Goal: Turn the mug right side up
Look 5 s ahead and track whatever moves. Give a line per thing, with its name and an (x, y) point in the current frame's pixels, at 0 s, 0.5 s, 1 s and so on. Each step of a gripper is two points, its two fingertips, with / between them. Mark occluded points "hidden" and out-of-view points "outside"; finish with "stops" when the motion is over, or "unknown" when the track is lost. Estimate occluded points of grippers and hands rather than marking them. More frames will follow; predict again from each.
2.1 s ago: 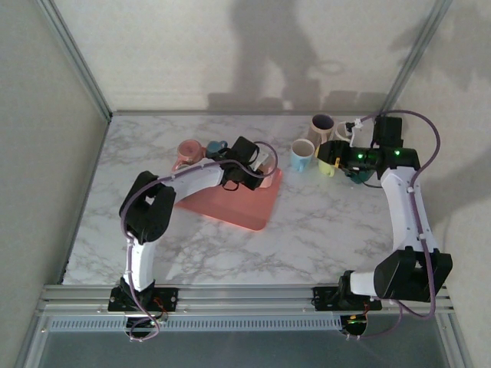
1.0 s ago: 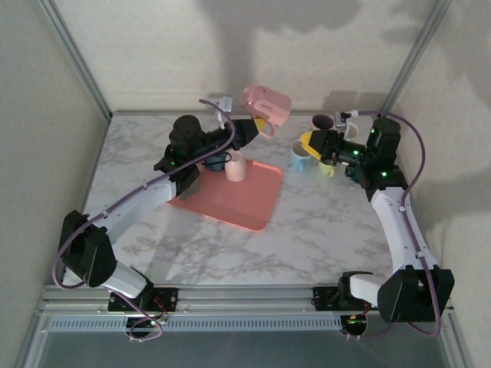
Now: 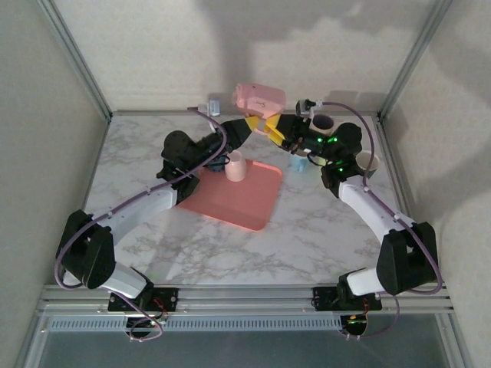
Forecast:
pink printed mug: (259, 103) (255, 103) (255, 107) (282, 119) (309, 154) (305, 181) (300, 181) (297, 181) stops
robot's left gripper: (257, 120)/(258, 120) (254, 120)/(254, 120) (253, 129)/(258, 129) (232, 139)/(243, 140) (220, 149)/(235, 156) (221, 158)/(236, 166) (223, 164)/(237, 173) (228, 171)/(240, 182) (227, 175)/(239, 185) (222, 170)/(236, 177) (206, 165)/(220, 166)
robot's right gripper: (267, 122)/(265, 127) (262, 122)/(261, 124) (263, 125)/(263, 126) (289, 136)/(291, 137) (319, 169)/(322, 169) (316, 191)/(318, 189) (312, 187)/(313, 185) (308, 187)/(310, 185) (305, 188)/(312, 181) (303, 182)/(319, 173) (261, 165)/(277, 170)

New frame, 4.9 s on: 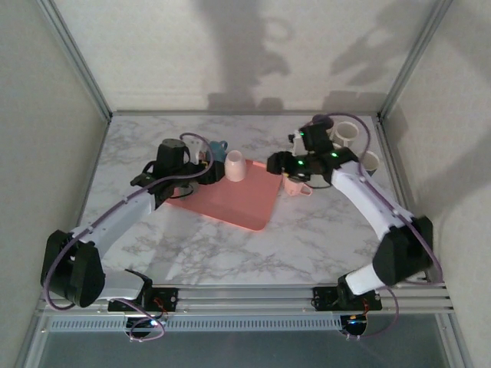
pale pink mug: (236, 166) (236, 166) (237, 169) (243, 183) (248, 192) (248, 192) (248, 192) (248, 192) (249, 193) (251, 193) (250, 188)
robot's left gripper: (209, 165)/(224, 167) (192, 168)/(207, 167) (190, 169)/(205, 169) (190, 171)/(204, 171) (201, 170)/(214, 177) (215, 164)/(222, 181) (229, 175)/(232, 190) (234, 177)/(236, 190) (238, 186)/(238, 195) (240, 190)/(240, 193) (239, 190)/(240, 193)
robot's right gripper: (269, 168)/(284, 172) (233, 155)/(249, 167) (233, 158)/(248, 170) (247, 181)/(265, 187) (251, 175)/(268, 179) (283, 169)/(299, 175) (287, 170)/(300, 177) (294, 168)/(306, 176) (295, 167)/(307, 175) stops

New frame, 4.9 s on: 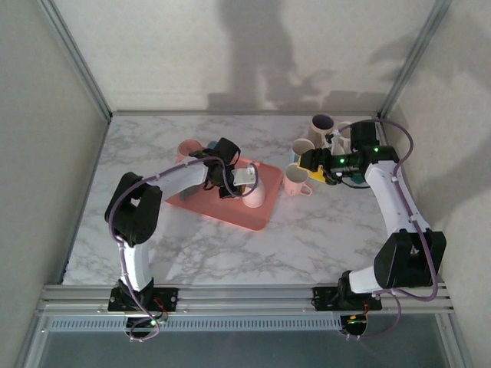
pale pink mug: (252, 192) (241, 173) (229, 155) (221, 143) (218, 140) (223, 139) (226, 133) (226, 132) (228, 133) (228, 133) (233, 136)
robot's left gripper: (240, 189)/(240, 192) (232, 184)/(234, 187) (215, 164)/(217, 166) (213, 154)/(214, 156) (213, 155)/(214, 156) (225, 156)/(225, 156) (230, 151)/(230, 151) (230, 150)/(230, 150) (232, 152)/(233, 151) (232, 151)/(233, 150) (227, 154)/(231, 152)
robot's right gripper: (298, 166)/(310, 175) (299, 166)/(310, 174) (296, 164)/(304, 170) (292, 162)/(298, 167) (273, 166)/(278, 167) (254, 162)/(258, 162) (244, 159)/(246, 159) (236, 161)/(238, 162) (235, 157)/(236, 157) (235, 156)/(236, 156) (241, 157)/(242, 158)

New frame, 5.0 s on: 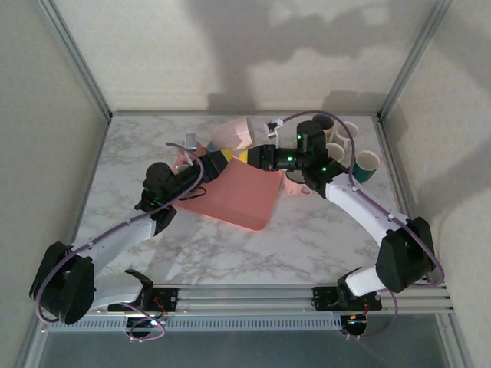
pale pink mug: (233, 136) (261, 142) (295, 161) (331, 186) (330, 186) (328, 186) stops
robot's left gripper: (227, 154)/(231, 152) (221, 163)/(229, 166) (221, 170)/(231, 176) (223, 175)/(234, 182) (224, 176)/(234, 183) (225, 179)/(236, 186) (225, 179)/(236, 186) (225, 179)/(235, 186) (221, 179)/(233, 185) (201, 178)/(215, 180) (169, 183)/(183, 180)
robot's right gripper: (241, 157)/(242, 158) (267, 162)/(269, 162) (300, 183)/(303, 183) (331, 203)/(335, 203) (327, 202)/(331, 203) (323, 200)/(327, 201) (321, 199)/(324, 200) (320, 200)/(334, 203) (317, 194)/(331, 196) (306, 193)/(319, 196) (302, 189)/(315, 191)

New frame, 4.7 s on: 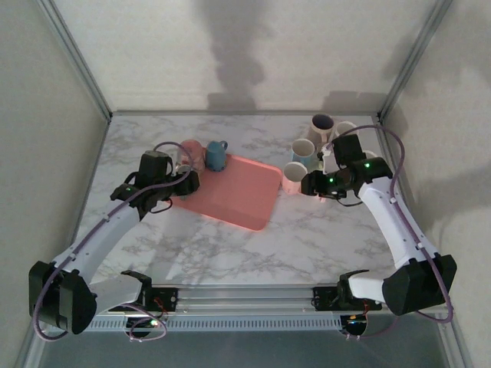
grey mug: (188, 182) (188, 182) (188, 182) (188, 182) (188, 181) (189, 178) (195, 172) (210, 159) (230, 144) (248, 139) (256, 138)
robot's left gripper: (180, 180)/(195, 178) (171, 187)/(183, 186) (175, 189)/(186, 189) (179, 187)/(188, 187) (182, 188)/(186, 188) (183, 188)/(186, 188) (189, 180)/(192, 180) (203, 168)/(205, 168) (226, 157)/(228, 157) (247, 153)/(248, 153) (253, 154)/(254, 153)
robot's right gripper: (304, 190)/(317, 192) (301, 188)/(314, 190) (300, 187)/(313, 189) (299, 186)/(312, 189) (293, 184)/(305, 187) (285, 181)/(295, 184) (284, 181)/(294, 185) (283, 176)/(291, 180) (280, 167)/(283, 175) (268, 159)/(269, 165) (263, 154)/(263, 159)

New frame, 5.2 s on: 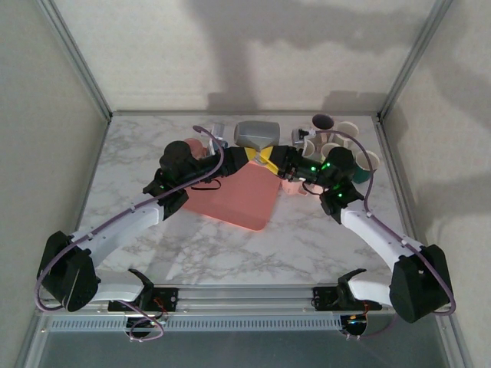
grey mug: (257, 137) (265, 141) (274, 144) (317, 162) (349, 178) (351, 183) (348, 185) stops
robot's left gripper: (254, 153)/(255, 153) (253, 155)/(256, 154) (240, 159)/(249, 158) (233, 166)/(243, 172) (235, 169)/(245, 177) (236, 170)/(246, 179) (236, 172)/(247, 181) (236, 173)/(246, 181) (231, 170)/(243, 177) (219, 169)/(233, 174) (171, 157)/(187, 157)
robot's right gripper: (261, 153)/(261, 158) (261, 156)/(262, 158) (272, 160)/(273, 161) (317, 175)/(320, 176) (350, 193)/(353, 194) (352, 193)/(355, 194) (347, 195)/(350, 196) (343, 196)/(350, 198) (341, 190)/(356, 195) (322, 191)/(336, 194) (294, 184)/(308, 185)

